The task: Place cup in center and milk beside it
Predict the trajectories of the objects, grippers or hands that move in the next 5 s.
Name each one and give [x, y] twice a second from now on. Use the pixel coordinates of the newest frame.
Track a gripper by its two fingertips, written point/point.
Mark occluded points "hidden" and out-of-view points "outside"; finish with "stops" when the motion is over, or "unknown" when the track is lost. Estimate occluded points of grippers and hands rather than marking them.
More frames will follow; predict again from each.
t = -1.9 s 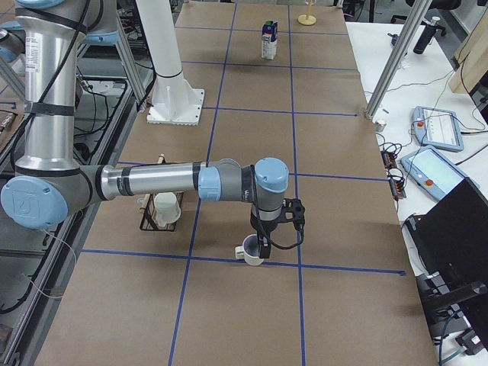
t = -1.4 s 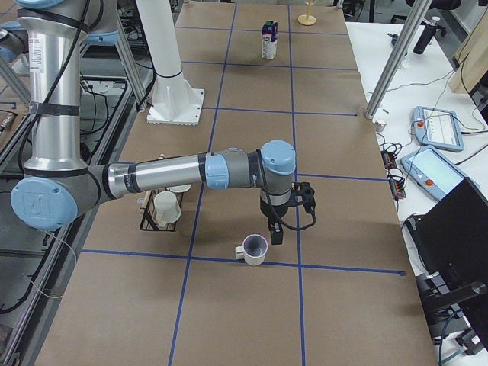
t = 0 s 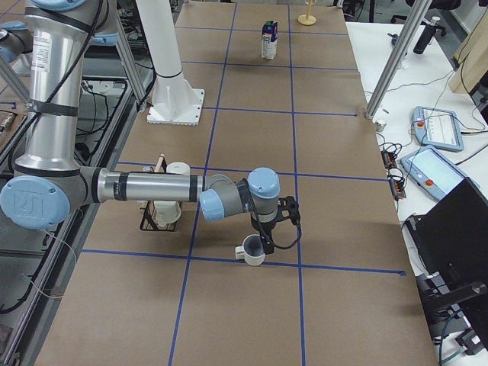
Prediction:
white mug with dark interior: [252, 250] [252, 250] [252, 250] hidden hidden hidden [257, 100] stops
robot's right gripper: [261, 227]/[268, 251] [252, 247]/[257, 271] [254, 258]/[254, 261] [271, 229]/[271, 230] [290, 158]/[290, 159] [280, 114]/[280, 115] [261, 101]/[261, 102] [257, 102]/[257, 102] [260, 97]/[260, 103] [280, 86]/[281, 99] [304, 134]/[312, 150]

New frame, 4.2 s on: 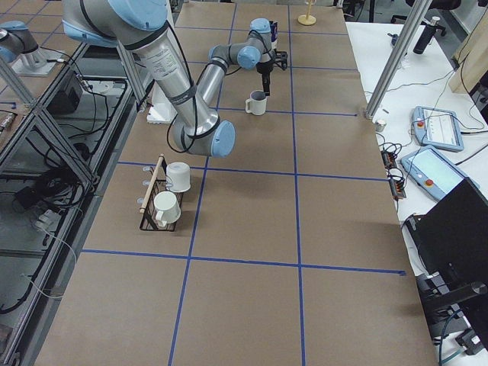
blue and white milk carton: [269, 40] [269, 40] [269, 40] [269, 40] [269, 40] [269, 40] [269, 40] [271, 41] [270, 51] [266, 65] [264, 74]
robot's left gripper: outside outside outside [280, 4]/[276, 8] [278, 15]/[275, 21] [275, 24]/[272, 32] [273, 30]/[270, 36] [273, 32]/[271, 36] [279, 35]/[278, 38] [272, 53]/[272, 56] [264, 67]/[264, 71]
robot's right gripper: [268, 88]/[268, 97] [294, 107]/[297, 121] [303, 171]/[313, 189] [268, 235]/[276, 261] [250, 254]/[256, 282] [249, 255]/[254, 283] [249, 255]/[254, 284] [249, 256]/[254, 285] stops

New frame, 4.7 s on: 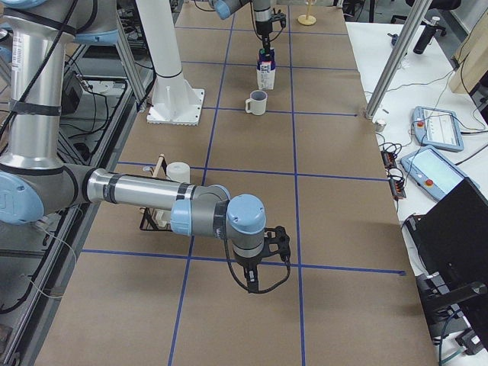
blue and white milk carton: [265, 70] [264, 76] [263, 82] stops
robot's left gripper: [268, 59]/[269, 63] [263, 69]/[263, 73] [264, 72]/[264, 76] [265, 72]/[265, 77] [267, 59]/[265, 68] [285, 29]/[279, 38] [292, 2]/[287, 11] outside/[276, 5] [265, 0]/[263, 7] stops

